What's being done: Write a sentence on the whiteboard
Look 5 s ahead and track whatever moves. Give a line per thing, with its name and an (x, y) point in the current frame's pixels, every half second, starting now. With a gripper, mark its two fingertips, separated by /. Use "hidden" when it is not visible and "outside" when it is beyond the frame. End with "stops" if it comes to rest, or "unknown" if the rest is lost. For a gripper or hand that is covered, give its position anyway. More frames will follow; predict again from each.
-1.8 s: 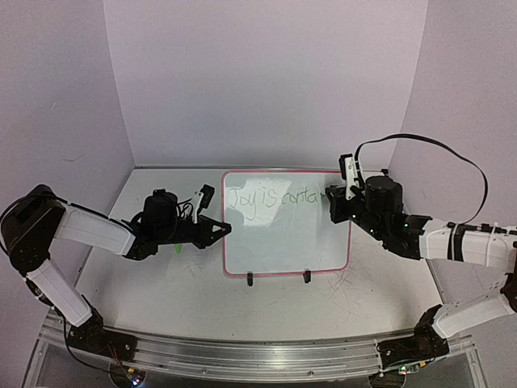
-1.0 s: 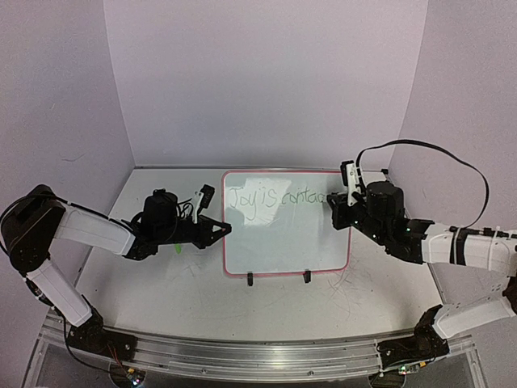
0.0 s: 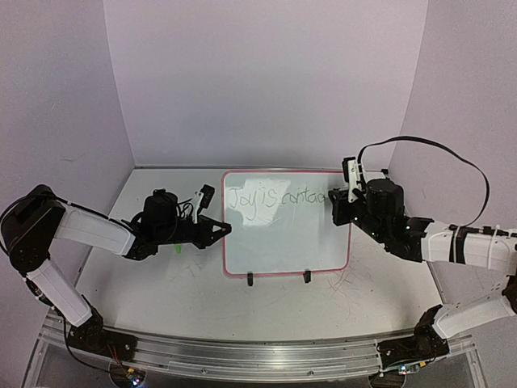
white marker with green tip: (339, 194) (339, 208) (343, 202) (346, 197) (346, 194) (342, 194) (342, 193) (347, 190) (348, 190) (345, 191) (342, 192)
right gripper: (329, 195)/(330, 191) (329, 209)/(330, 205) (332, 204)/(334, 200) (336, 199)/(338, 195) (336, 196)/(337, 192) (332, 196)/(334, 192) (331, 195)/(333, 191) (337, 191)/(338, 187) (338, 191)/(339, 187) (335, 192)/(336, 188) (332, 193)/(334, 189)

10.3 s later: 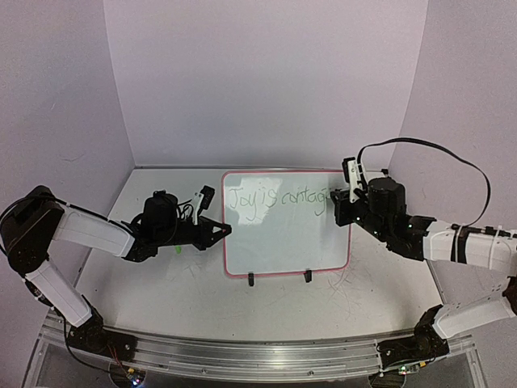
white marker with green tip: (341, 194) (347, 189) (346, 189) (344, 190) (344, 192) (345, 194) (347, 194) (345, 190) (346, 189) stops
right gripper: (330, 196)/(332, 192) (336, 190)/(337, 186) (335, 191)/(337, 187) (334, 192)/(335, 187) (334, 193)/(335, 189) (335, 195)/(336, 191) (336, 195)/(338, 191) (335, 191)/(336, 187) (336, 190)/(337, 186) stops

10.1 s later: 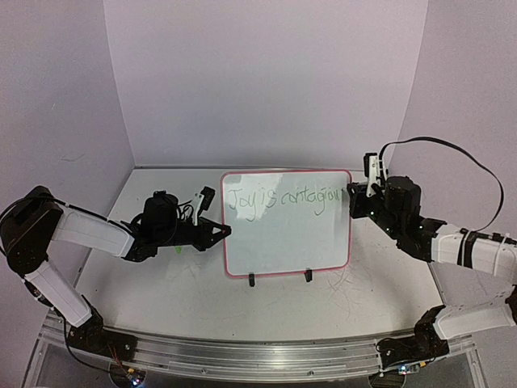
white marker with green tip: (358, 188) (355, 189) (355, 189) (357, 192) (357, 194) (355, 194) (362, 191) (360, 195) (364, 193) (377, 184) (381, 177)
left gripper: (231, 232)/(230, 228) (231, 232)/(230, 228) (231, 232)/(230, 228) (231, 232)/(230, 228) (231, 232)/(230, 228) (232, 232)/(231, 229) (231, 232)/(230, 229) (231, 232)/(230, 229) (230, 232)/(229, 229) (222, 223)/(221, 219) (200, 222)/(201, 218)
right gripper: (347, 188)/(348, 184) (343, 190)/(345, 186) (344, 190)/(346, 186) (347, 193)/(348, 189) (347, 194)/(348, 190) (345, 195)/(346, 191) (351, 192)/(352, 188) (350, 195)/(351, 191) (353, 194)/(355, 190) (364, 185)/(366, 181) (368, 178)/(370, 174)

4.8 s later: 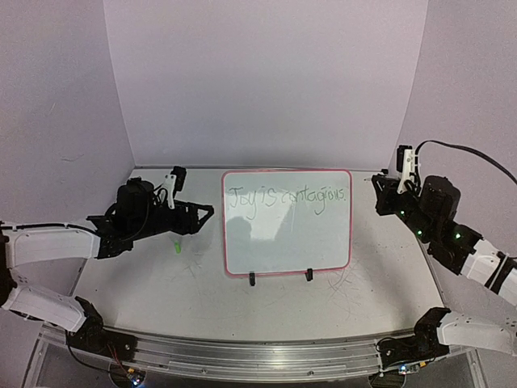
white marker with green tip: (385, 179) (377, 175) (374, 175) (371, 171) (352, 152) (315, 128) (290, 125) (277, 131) (273, 132) (270, 131) (267, 133)
green marker cap: (178, 248) (178, 248) hidden hidden hidden (214, 140) (228, 153) (224, 146) (221, 143) stops
left gripper: (214, 212)/(212, 208) (183, 233)/(187, 229) (180, 245)/(185, 243) (174, 239)/(179, 238) (190, 179)/(192, 176) (224, 142)/(224, 135) (236, 156)/(237, 148) (232, 148)/(231, 141) (229, 145)/(228, 137) stops
right gripper: (372, 180)/(373, 176) (364, 176)/(366, 172) (361, 176)/(362, 172) (358, 173)/(359, 169) (337, 154)/(339, 150) (300, 131)/(302, 127) (276, 128)/(278, 123) (263, 134)/(264, 129) (258, 135)/(260, 130) (256, 134)/(258, 129) (253, 136)/(254, 131)

